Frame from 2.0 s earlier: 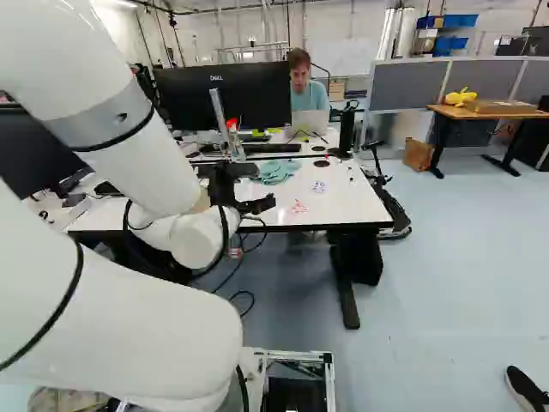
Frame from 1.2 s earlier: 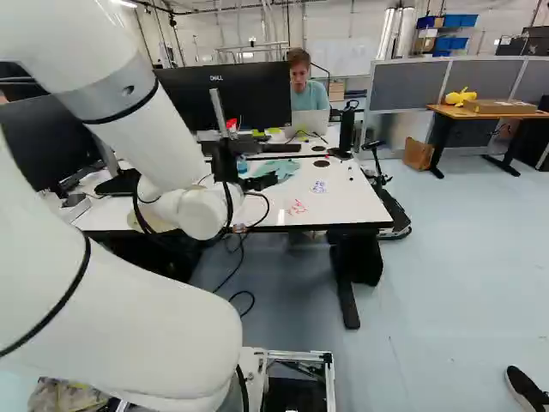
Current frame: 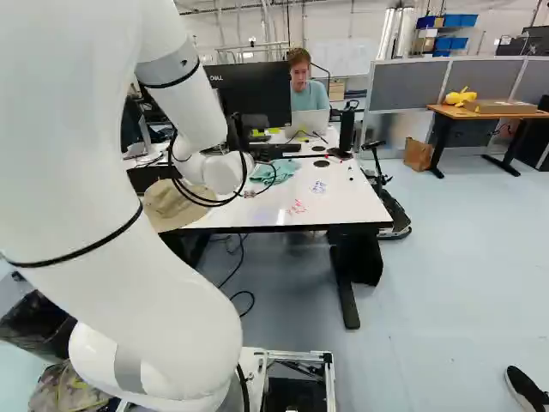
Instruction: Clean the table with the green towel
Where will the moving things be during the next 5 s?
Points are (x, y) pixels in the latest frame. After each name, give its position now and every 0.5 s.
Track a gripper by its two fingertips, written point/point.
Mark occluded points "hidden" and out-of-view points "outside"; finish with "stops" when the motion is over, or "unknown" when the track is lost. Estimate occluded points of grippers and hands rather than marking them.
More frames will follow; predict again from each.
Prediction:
robot's right gripper: (246, 152)/(280, 151) (249, 147)/(281, 146) (251, 143)/(282, 142) (254, 139)/(283, 138) (254, 139)/(283, 138) (258, 147)/(286, 148) (261, 157)/(288, 158) (262, 166)/(288, 169) stops

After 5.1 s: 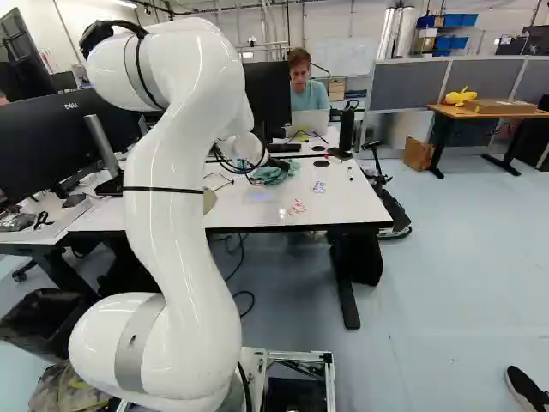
green towel: (274, 171) (269, 171) (269, 170) (269, 165) (269, 159) (269, 154) (271, 154) (277, 158) (288, 161) (298, 163) (309, 164)
robot's right gripper: (262, 167)/(288, 171) (269, 169)/(283, 171) (275, 170)/(277, 170) (275, 164)/(276, 164) (274, 156)/(276, 157) (273, 149)/(275, 149) (274, 151)/(275, 152) (280, 154)/(282, 155) (292, 157)/(293, 157) (304, 159)/(305, 159) (315, 159)/(317, 159)

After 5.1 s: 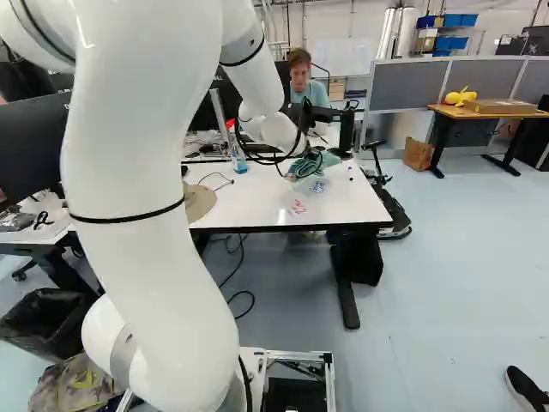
green towel: (312, 165) (313, 170) (312, 176) (310, 179) (309, 182) (307, 184) (314, 187) (325, 185) (324, 181) (318, 179) (308, 182)
robot's right gripper: (317, 160)/(319, 160) (317, 168)/(318, 168) (316, 171)/(318, 171) (315, 176)/(316, 177) (311, 184)/(313, 185) (311, 187)/(313, 188) (323, 190)/(324, 190) (334, 188)/(336, 189) (332, 182)/(334, 183) (322, 181)/(323, 181) (312, 185)/(314, 185)

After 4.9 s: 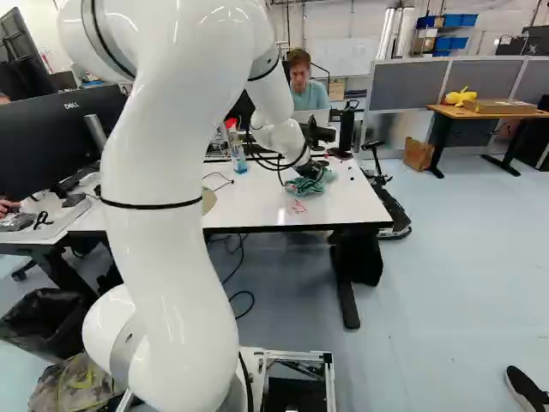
robot's right gripper: (314, 183)/(316, 184) (310, 189)/(312, 189) (321, 190)/(323, 190) (328, 185)/(330, 186) (325, 179)/(327, 180) (317, 175)/(319, 175) (313, 178)/(315, 179) (319, 184)/(321, 184) (329, 185)/(331, 185) (321, 180)/(322, 181) (310, 178)/(312, 178)

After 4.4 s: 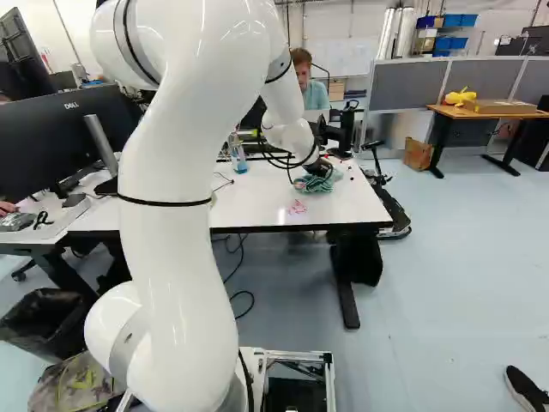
green towel: (318, 179) (311, 181) (304, 182) (297, 183) (297, 181) (295, 176) (292, 173) (283, 178) (272, 183) (265, 188) (265, 188)
robot's right gripper: (323, 181)/(324, 182) (312, 178)/(314, 178) (302, 180)/(304, 180) (302, 183)/(304, 184) (302, 176)/(304, 177) (302, 168)/(304, 168) (299, 167)/(301, 168) (288, 172)/(290, 172) (278, 177)/(280, 177) (271, 181)/(273, 181) (271, 181)/(273, 181)

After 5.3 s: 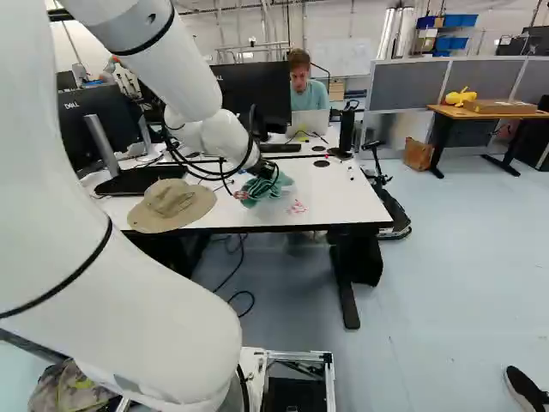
green towel: (265, 188) (266, 190) (272, 193) (274, 193) (274, 193) (276, 195) (280, 198) (280, 201) (280, 204) (280, 207) (278, 210)
robot's right gripper: (271, 181)/(273, 181) (272, 182)/(274, 183) (279, 186)/(281, 187) (279, 186)/(281, 187) (279, 186)/(281, 187) (283, 187)/(285, 188) (287, 190)/(289, 190) (287, 196)/(289, 196) (286, 197)/(288, 198) (285, 202)/(287, 202) (283, 207)/(285, 208)

